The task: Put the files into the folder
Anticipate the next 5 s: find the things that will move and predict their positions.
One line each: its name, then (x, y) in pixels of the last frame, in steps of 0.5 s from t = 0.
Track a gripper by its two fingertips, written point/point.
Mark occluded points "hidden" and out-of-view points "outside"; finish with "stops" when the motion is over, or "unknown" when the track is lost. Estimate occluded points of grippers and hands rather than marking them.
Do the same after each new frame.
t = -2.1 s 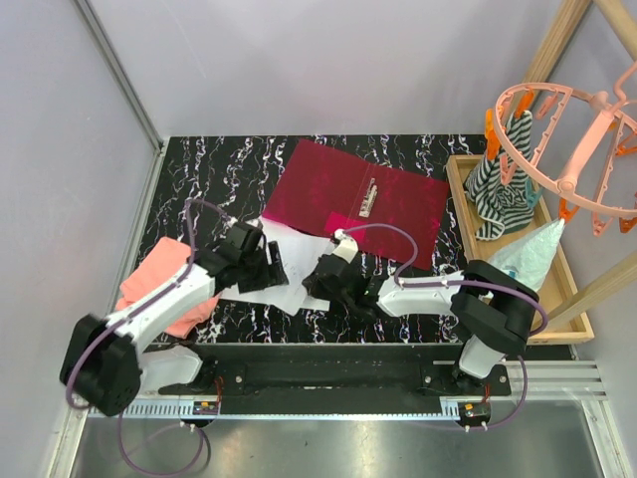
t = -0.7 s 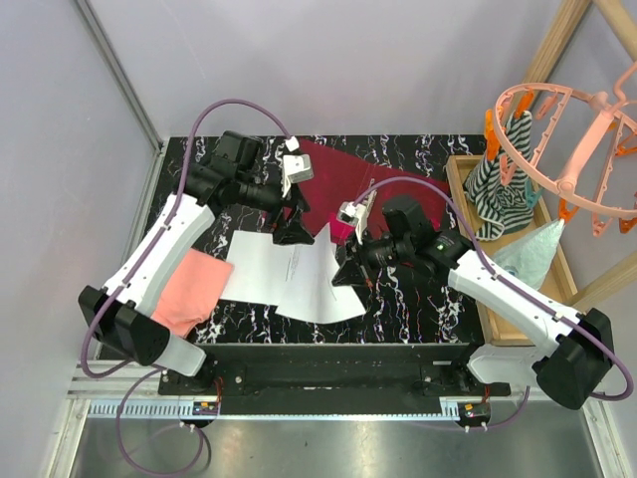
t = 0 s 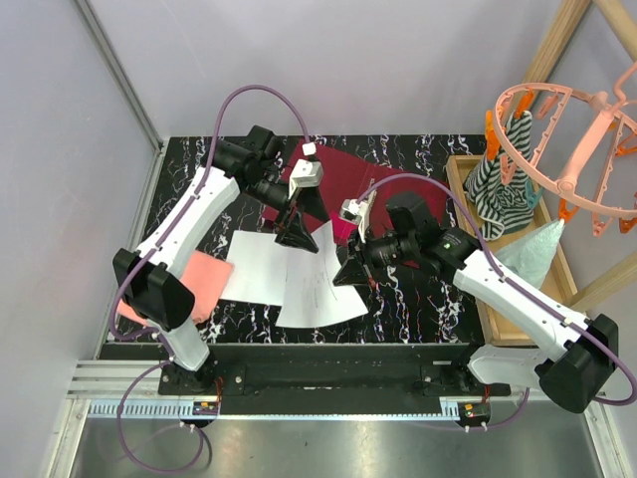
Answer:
white sheet with sparse text lines: (317, 281) (314, 280) (304, 276) (299, 272) (304, 271) (303, 259) (302, 245) (316, 225) (361, 218) (384, 232) (387, 241)
robot's left gripper: (329, 222)/(320, 249) (330, 227)/(324, 242) (325, 233)/(325, 233) (322, 237)/(322, 237) (312, 227)/(312, 227) (300, 216)/(300, 216) (287, 198)/(287, 198) (280, 187)/(287, 185) (266, 183)/(285, 172) (300, 194)/(319, 183) (301, 199)/(320, 187)
robot's right gripper: (335, 281)/(335, 281) (337, 279)/(337, 279) (344, 273)/(347, 269) (344, 278)/(366, 262) (338, 273)/(355, 256) (333, 266)/(342, 254) (326, 257)/(331, 251) (342, 237)/(342, 237) (398, 222)/(398, 222) (428, 231)/(428, 231) (422, 235)/(422, 235)

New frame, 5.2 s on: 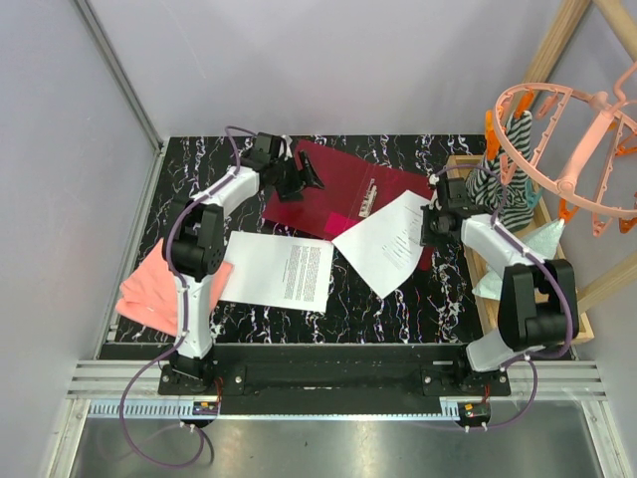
white sheet with sparse text lines: (385, 243) (384, 240) (378, 243) (375, 241) (376, 240) (388, 229) (396, 220) (396, 220) (396, 217) stops
robot's left gripper: (304, 197)/(323, 187) (313, 200)/(333, 190) (313, 200)/(333, 190) (313, 200)/(332, 191) (312, 200)/(332, 192) (312, 205)/(332, 197) stops
robot's right gripper: (422, 243)/(422, 243) (414, 238)/(414, 238) (411, 240)/(411, 240) (409, 238)/(409, 238) (409, 236)/(409, 236) (419, 222)/(419, 222) (423, 213)/(423, 213) (427, 214)/(427, 214) (427, 214)/(427, 214) (428, 212)/(428, 212) (433, 210)/(433, 210)

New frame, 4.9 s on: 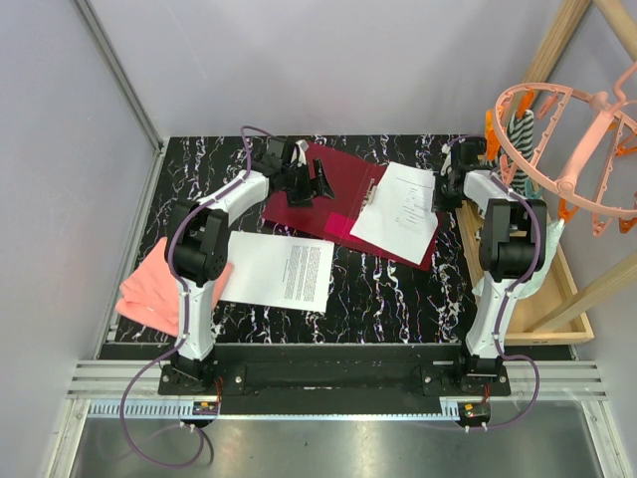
robot's left gripper: (314, 205)/(334, 197) (315, 205)/(336, 198) (340, 218)/(360, 214) (339, 218)/(359, 215) (339, 220)/(359, 216) (339, 220)/(359, 216) (339, 219)/(359, 216) (339, 219)/(359, 216) (339, 219)/(359, 215) (314, 219)/(336, 217) (264, 268)/(289, 263)
robot's right gripper: (433, 210)/(433, 210) (429, 210)/(434, 210) (422, 212)/(431, 215) (428, 219)/(428, 219) (431, 220)/(431, 220) (430, 214)/(430, 214) (428, 210)/(428, 210) (427, 211)/(427, 211) (425, 211)/(441, 212) (415, 219)/(440, 218) (334, 250)/(358, 246)

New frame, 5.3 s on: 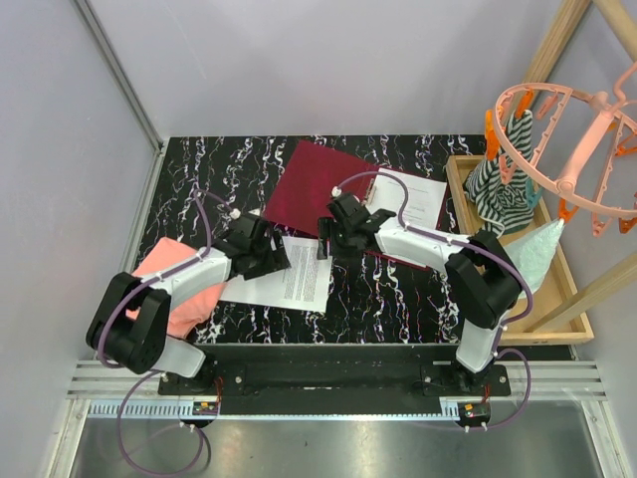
white sheet with dense paragraph: (277, 271) (278, 270) (278, 270) (277, 276) (276, 275) (276, 277) (273, 278) (279, 279) (288, 280) stops
robot's left gripper: (265, 272)/(289, 264) (264, 277)/(285, 266) (264, 278)/(284, 266) (262, 284)/(282, 272) (263, 285)/(283, 273) (265, 286)/(284, 274) (268, 287)/(287, 275) (272, 289)/(290, 277) (274, 289)/(293, 276) (271, 273)/(294, 264) (252, 214)/(280, 217)
robot's right gripper: (319, 257)/(341, 256) (316, 262)/(336, 268) (304, 269)/(324, 273) (312, 268)/(336, 269) (302, 268)/(327, 269) (294, 275)/(316, 279) (291, 281)/(309, 287) (294, 277)/(308, 288) (303, 289)/(312, 297) (317, 282)/(317, 282) (316, 266)/(316, 266)

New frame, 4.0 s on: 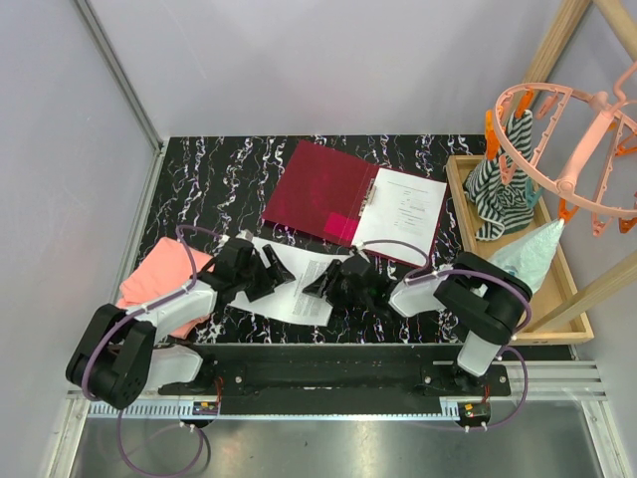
white sheet with dense paragraph: (288, 281) (289, 279) (291, 277) (295, 282) (302, 293) (296, 289) (302, 275) (308, 263) (323, 231) (358, 225) (396, 224)
robot's left gripper: (273, 289)/(293, 277) (270, 270)/(293, 261) (258, 208)/(285, 215) (292, 222)/(302, 236) (302, 245)/(307, 256) (303, 249)/(303, 249) (300, 226)/(300, 226) (292, 216)/(292, 216) (271, 208)/(283, 201) (274, 208)/(289, 197) (285, 200)/(300, 190)
robot's right gripper: (304, 290)/(313, 297) (318, 280)/(318, 280) (313, 264)/(313, 264) (318, 284)/(318, 284) (318, 285)/(318, 285) (327, 288)/(332, 281) (327, 290)/(337, 280) (334, 271)/(340, 267) (351, 240)/(351, 240) (405, 223)/(405, 223) (423, 222)/(423, 222)

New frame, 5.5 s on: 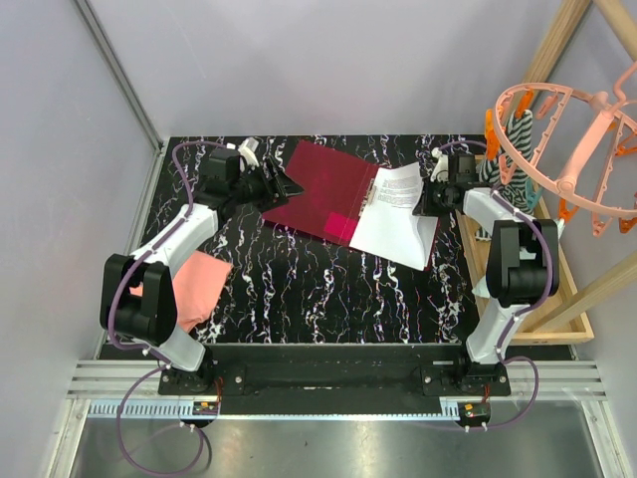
robot's left gripper: (288, 199)/(303, 190) (295, 203)/(310, 194) (299, 205)/(314, 196) (302, 206)/(316, 197) (302, 206)/(317, 197) (303, 205)/(317, 197) (304, 204)/(318, 196) (304, 205)/(318, 197) (311, 213)/(325, 206) (333, 217)/(348, 215) (344, 198)/(361, 198)
robot's right gripper: (415, 213)/(415, 213) (416, 211)/(416, 211) (423, 211)/(428, 212) (425, 211)/(427, 211) (423, 210)/(423, 210) (421, 207)/(421, 207) (417, 210)/(417, 210) (413, 209)/(423, 215) (426, 210)/(453, 220) (386, 198)/(414, 203) (363, 171)/(382, 176)

